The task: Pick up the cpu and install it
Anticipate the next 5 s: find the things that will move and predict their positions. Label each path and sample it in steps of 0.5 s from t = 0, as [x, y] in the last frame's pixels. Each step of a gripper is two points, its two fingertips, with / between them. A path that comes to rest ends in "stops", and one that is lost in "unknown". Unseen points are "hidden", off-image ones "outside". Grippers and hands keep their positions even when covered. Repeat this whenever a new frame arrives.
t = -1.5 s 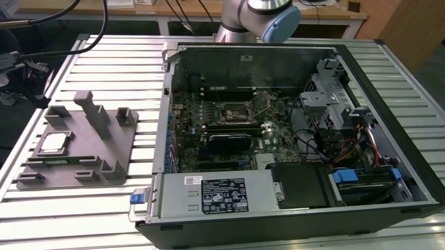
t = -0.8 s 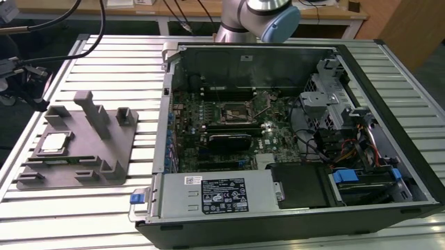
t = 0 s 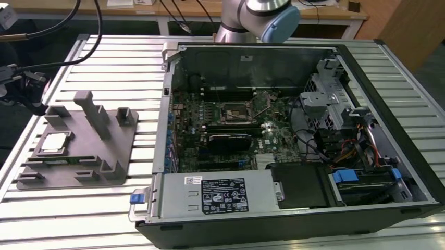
gripper: [41, 113]/[41, 113] [41, 116]/[41, 116] [42, 119]/[41, 119] [43, 120]/[43, 120] [45, 123]/[44, 123] [47, 125]/[46, 125] [47, 127]/[47, 127] [47, 130]/[47, 130] [47, 132]/[47, 132] [48, 134]/[47, 134] [49, 136]/[48, 136]

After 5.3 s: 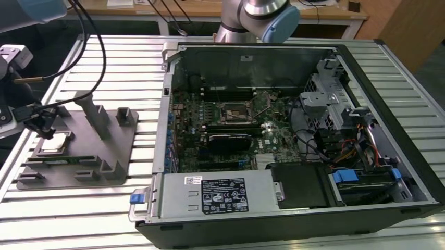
gripper: [49, 137]/[49, 137] [50, 138]/[49, 138] [51, 140]/[51, 140] [52, 140]/[51, 140] [52, 141]/[52, 141] [55, 141]/[49, 141] [59, 141]/[44, 140] [62, 140]/[40, 140] stops

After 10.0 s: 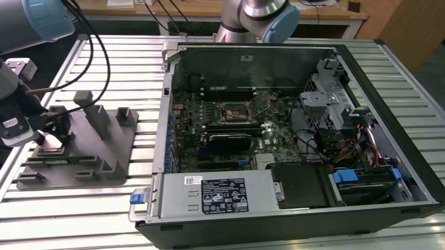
silver square CPU: [53, 141] [51, 139] [49, 137] [47, 135] [45, 133] [42, 131] [39, 128] [37, 126] [34, 124] [31, 121] [29, 119]
gripper: [65, 142]/[44, 143] [63, 140]/[43, 142] [61, 138]/[40, 140] [59, 137]/[38, 138] [57, 134]/[36, 135] [55, 132]/[34, 133] [53, 130]/[31, 131] [51, 127]/[29, 128] [49, 125]/[27, 126] [47, 122]/[24, 124] [45, 120]/[21, 121]

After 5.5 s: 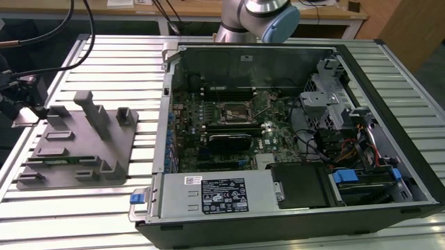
silver square CPU: [26, 117] [23, 114] [20, 110] [17, 107] [13, 103] [10, 100] [6, 97] [4, 93] [2, 90] [1, 86] hidden
gripper: [42, 117]/[18, 118] [39, 114]/[15, 115] [36, 110]/[12, 112] [34, 107]/[9, 108] [31, 104]/[5, 105] [27, 100]/[2, 101] [25, 97]/outside [22, 94]/outside [18, 90]/outside [15, 86]/outside [11, 82]/outside

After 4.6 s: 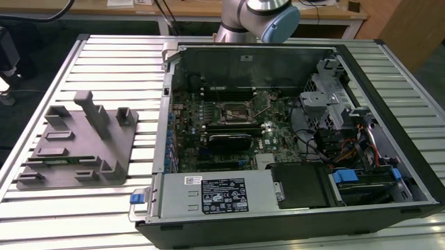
silver square CPU: [1, 85] hidden hidden hidden hidden [2, 77] [6, 76] [12, 76] [19, 76] [24, 76] [30, 76]
gripper: [14, 85]/outside [11, 81]/outside [7, 78]/outside [7, 77]/outside [11, 77]/outside [18, 77]/outside [26, 77]/outside [32, 77]/[4, 78] [38, 77]/[10, 78] [44, 77]/[16, 78] [50, 77]/[22, 78]

